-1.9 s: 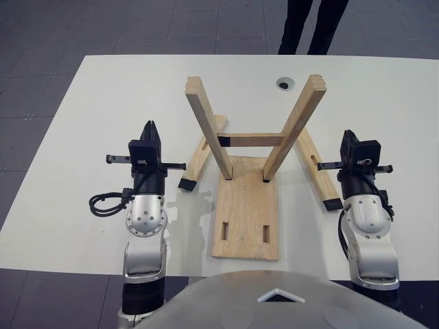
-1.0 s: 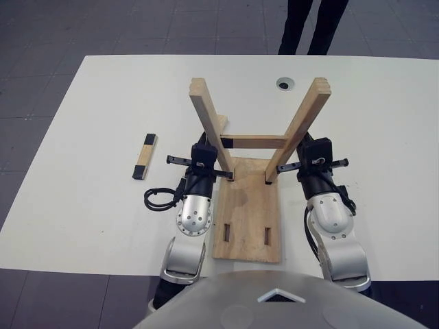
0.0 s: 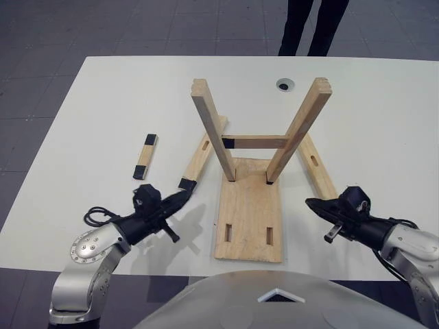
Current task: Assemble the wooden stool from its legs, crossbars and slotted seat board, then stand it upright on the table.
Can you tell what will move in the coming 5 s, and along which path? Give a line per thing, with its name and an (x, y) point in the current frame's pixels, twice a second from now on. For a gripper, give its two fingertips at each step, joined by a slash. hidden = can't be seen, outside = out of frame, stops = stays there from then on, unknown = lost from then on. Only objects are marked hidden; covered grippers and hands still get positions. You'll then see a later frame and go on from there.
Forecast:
partly assembled wooden stool: (254, 178) (254, 178) (254, 176) (255, 166) (261, 142) (260, 137) stops
short wooden crossbar with black ends: (145, 156) (145, 156) (145, 156) (145, 156) (145, 156) (145, 156) (145, 156) (145, 156) (145, 156) (146, 155) (131, 125)
left gripper: (189, 190)/(191, 193) (211, 208)/(212, 211) (228, 222)/(229, 225) (232, 214)/(232, 217) (235, 184)/(236, 186) (235, 170)/(236, 173) (189, 150)/(199, 157) (150, 150)/(165, 156) (137, 165)/(151, 168) (134, 169)/(147, 171) (122, 142)/(137, 144)
right gripper: (305, 202)/(307, 199) (285, 220)/(286, 217) (268, 235)/(269, 232) (270, 226)/(271, 223) (290, 189)/(292, 186) (293, 187)/(294, 184) (296, 180)/(297, 177) (308, 171)/(310, 167) (324, 162)/(327, 159) (336, 155)/(340, 153) (333, 152)/(337, 149)

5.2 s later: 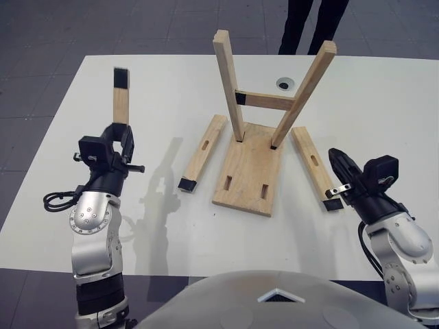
short wooden crossbar with black ends: (121, 105) (197, 120) (257, 141) (265, 139) (263, 136) (272, 144) (277, 147) (281, 149) (290, 149) (310, 148) (341, 145)
left gripper: (113, 125)/(129, 127) (177, 137)/(194, 148) (233, 155)/(247, 168) (244, 154)/(258, 165) (241, 151)/(256, 163) (248, 157)/(263, 170) (252, 160)/(267, 172) (254, 162)/(269, 174) (253, 160)/(270, 174) (246, 154)/(268, 174) (234, 146)/(259, 166)
right gripper: (329, 151)/(333, 148) (306, 148)/(313, 143) (277, 154)/(289, 141) (269, 145)/(282, 132) (275, 146)/(289, 134) (268, 142)/(289, 131) (268, 136)/(286, 130) (271, 131)/(283, 131) (279, 129)/(289, 132) (297, 132)/(305, 132) (328, 133)/(335, 130)

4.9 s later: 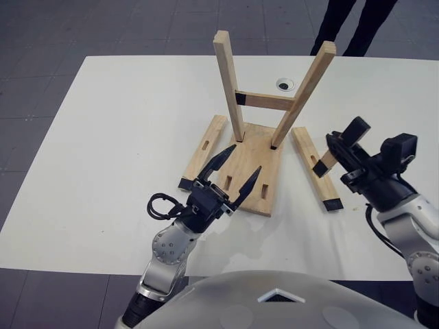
short wooden crossbar with black ends: (341, 147) (343, 135) (335, 134) (330, 137) (325, 140) (335, 138) (356, 134) (361, 140) (349, 154) (347, 154) (345, 154)
slotted wooden leg with black tip: (317, 168) (317, 168) (317, 168) (317, 168) (317, 168) (327, 166) (345, 163) (349, 169) (337, 181) stops
left gripper: (236, 145)/(261, 166) (229, 149)/(251, 167) (228, 150)/(250, 167) (228, 150)/(250, 167) (226, 151)/(248, 168) (225, 151)/(247, 168) (224, 150)/(246, 167) stops
right gripper: (327, 135)/(334, 132) (332, 124)/(340, 122) (326, 122)/(334, 121) (322, 125)/(330, 124) (317, 130)/(326, 128) (327, 128)/(337, 127) (349, 122)/(359, 122) (354, 128)/(364, 128) (335, 148)/(352, 148) (326, 157)/(355, 155) (326, 174)/(356, 171)

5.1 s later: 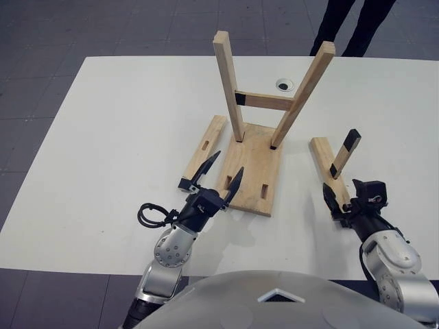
short wooden crossbar with black ends: (345, 154) (345, 154) (345, 154) (345, 154) (345, 154) (346, 155) (348, 157) (347, 157) (347, 157) (347, 157) (329, 164)
left gripper: (220, 151)/(244, 167) (220, 150)/(243, 166) (219, 151)/(242, 166) (219, 153)/(242, 168) (220, 154)/(242, 168) (219, 153)/(242, 168) (218, 154)/(240, 168) (220, 156)/(243, 171) (213, 153)/(237, 167) stops
right gripper: (324, 183)/(353, 180) (409, 98)/(414, 90) (367, 86)/(372, 84) (355, 81)/(359, 79) (352, 62)/(357, 60) (358, 51)/(363, 49) (353, 87)/(357, 85) (412, 0)/(419, 0) (396, 135)/(414, 132) (338, 195)/(364, 191) (335, 197)/(359, 195)

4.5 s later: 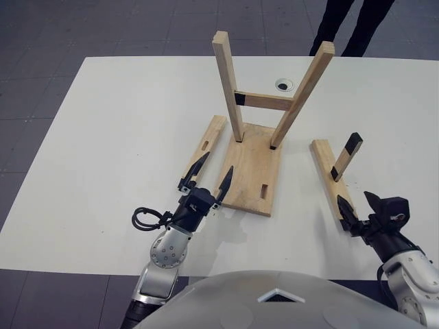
short wooden crossbar with black ends: (347, 157) (329, 164) (311, 170) (312, 162) (342, 130) (394, 58) (417, 15) (321, 46) (254, 90) (224, 133) (235, 109)
slotted wooden leg with black tip: (336, 184) (334, 182) (332, 180) (340, 171) (365, 151) (414, 87) (423, 53) (334, 84) (268, 121) (233, 150) (212, 144)
left gripper: (209, 151)/(233, 165) (210, 152)/(234, 166) (211, 153)/(235, 167) (211, 154)/(234, 167) (209, 154)/(232, 168) (208, 152)/(231, 165) (223, 156)/(246, 173) (221, 155)/(236, 174) (223, 162)/(232, 183) (230, 177)/(229, 204) (233, 178)/(235, 206)
right gripper: (338, 195)/(364, 191) (335, 197)/(359, 195) (332, 198)/(354, 199) (337, 192)/(356, 195) (355, 174)/(370, 180) (392, 124)/(407, 132) (404, 92)/(416, 104) (329, 130)/(344, 140) (281, 169)/(296, 173) (258, 199)/(277, 197) (248, 200)/(267, 198)

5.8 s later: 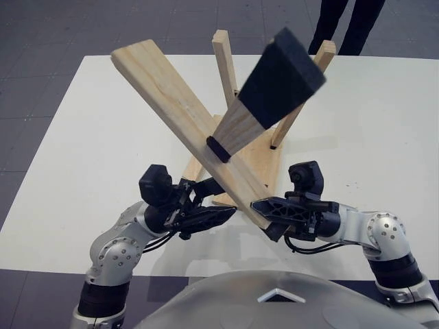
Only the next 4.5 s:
short wooden crossbar with black ends: (260, 104) (254, 121) (244, 144) (237, 136) (230, 129) (225, 125) (225, 134) (224, 140) (214, 141) (199, 141)
slotted wooden leg with black tip: (203, 141) (198, 148) (192, 162) (189, 159) (187, 157) (185, 157) (187, 163) (186, 165) (188, 168) (191, 173)
left gripper: (235, 179)/(237, 208) (230, 178)/(229, 206) (234, 177)/(231, 204) (242, 178)/(235, 209) (250, 178)/(239, 213) (255, 178)/(241, 215) (249, 173)/(236, 205) stops
right gripper: (250, 205)/(268, 202) (249, 210)/(267, 206) (245, 221)/(263, 215) (241, 218)/(259, 213) (237, 214)/(256, 211) (235, 213)/(254, 210) (236, 217)/(255, 213) (236, 218)/(255, 214) (247, 211)/(253, 207) (266, 199)/(249, 196)

